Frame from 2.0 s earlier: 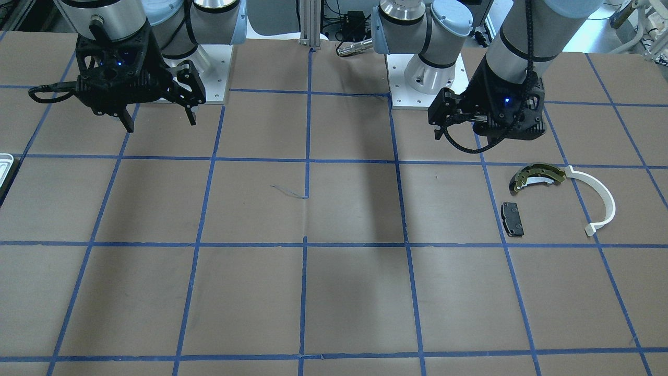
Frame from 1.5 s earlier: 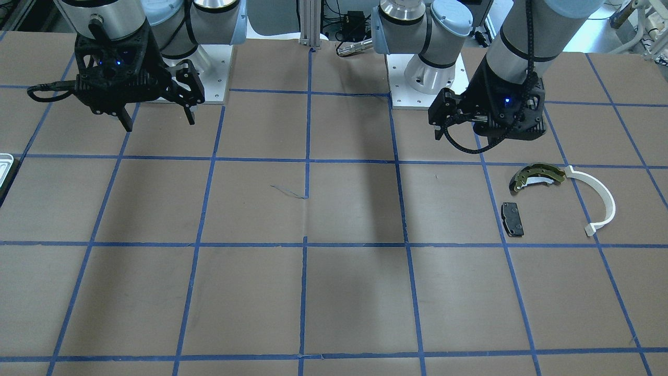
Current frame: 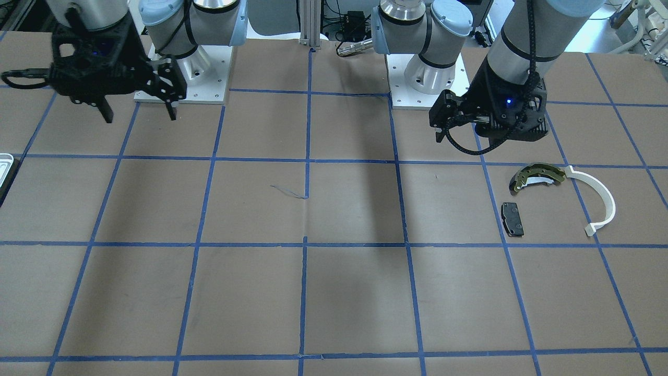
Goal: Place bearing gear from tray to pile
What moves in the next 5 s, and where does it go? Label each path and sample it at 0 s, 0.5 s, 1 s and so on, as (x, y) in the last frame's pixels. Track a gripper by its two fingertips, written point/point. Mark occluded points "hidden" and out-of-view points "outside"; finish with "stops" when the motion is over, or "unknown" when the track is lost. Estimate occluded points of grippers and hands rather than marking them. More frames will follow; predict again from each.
robot's right gripper: (149, 120)/(91, 120) (21, 144)/outside outside outside outside outside outside outside outside outside outside

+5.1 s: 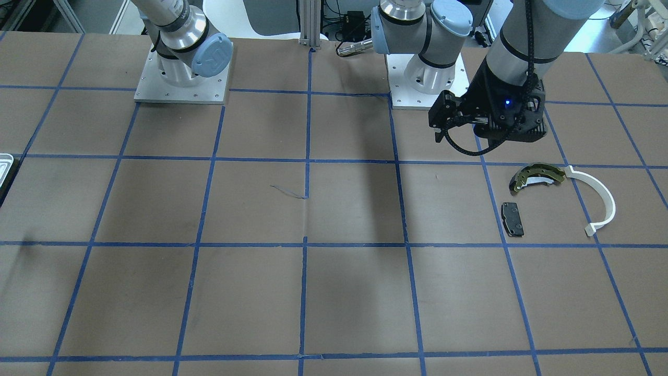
robot's left gripper: (486, 144)/(438, 140) (486, 144)/(438, 140) (486, 144)/(438, 140) (485, 148)/(438, 143) (493, 150)/(446, 147) (509, 149)/(461, 149) (472, 179)/(426, 179) (394, 210)/(352, 209) (358, 223)/(320, 220) (355, 223)/(323, 221) (350, 227)/(327, 225)
robot's right gripper: outside (92, 233)/(85, 233) (233, 229)/(227, 229) (305, 224)/(299, 225) (331, 226)/(326, 226) (319, 229)/(289, 230) (164, 227)/(119, 225) (19, 200)/outside outside outside outside

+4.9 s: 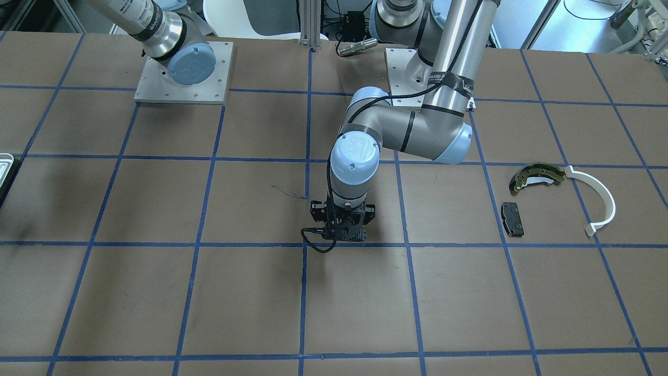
robot's left gripper: (350, 226)/(327, 224) (347, 228)/(330, 227) (347, 230)/(338, 229) (378, 230)/(368, 230) (475, 233)/(464, 232) (556, 227)/(546, 225) (565, 223)/(556, 222) (553, 219)/(544, 217) (545, 215)/(536, 213) (558, 217)/(533, 213) (585, 221)/(549, 212)
robot's right gripper: outside outside outside outside outside outside (48, 237)/(36, 243) (202, 233)/(191, 236) (308, 208)/(299, 210) (331, 206)/(314, 209) (299, 212)/(258, 219)

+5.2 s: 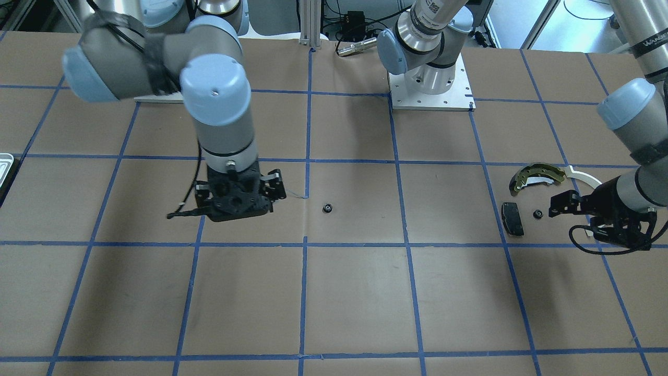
robot's left gripper: (587, 224)/(549, 214) (547, 233)/(505, 224) (469, 228)/(429, 222) (408, 217)/(369, 212) (365, 205)/(328, 201) (353, 206)/(317, 205) (345, 207)/(312, 206) (340, 206)/(315, 206) (338, 207)/(318, 207) (333, 207)/(324, 207) (345, 212)/(336, 212)
robot's right gripper: (264, 204)/(218, 211) (224, 149)/(170, 155) (205, 139)/(150, 142) (186, 132)/(130, 129) (181, 132)/(125, 128) (180, 132)/(124, 129) (177, 128)/(121, 125) stops

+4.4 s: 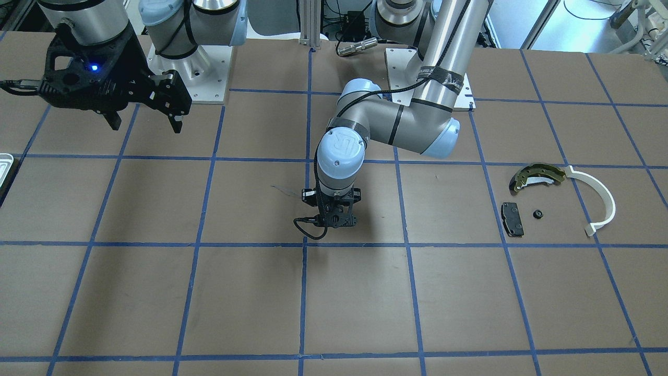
robot's left gripper: (336, 207)/(320, 207) (338, 209)/(329, 209) (396, 217)/(386, 217) (513, 224)/(503, 225) (563, 218)/(553, 218) (570, 224)/(561, 223) (562, 218)/(553, 216) (557, 214)/(548, 213) (555, 213)/(546, 212) (562, 215)/(543, 211) (598, 219)/(561, 213)

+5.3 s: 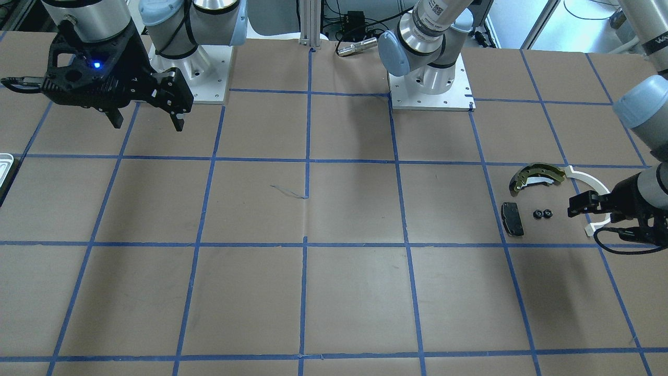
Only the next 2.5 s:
robot's left gripper: (611, 219)/(570, 214) (602, 219)/(556, 214) (550, 204)/(502, 198) (496, 158)/(447, 151) (476, 125)/(429, 118) (475, 118)/(428, 111)

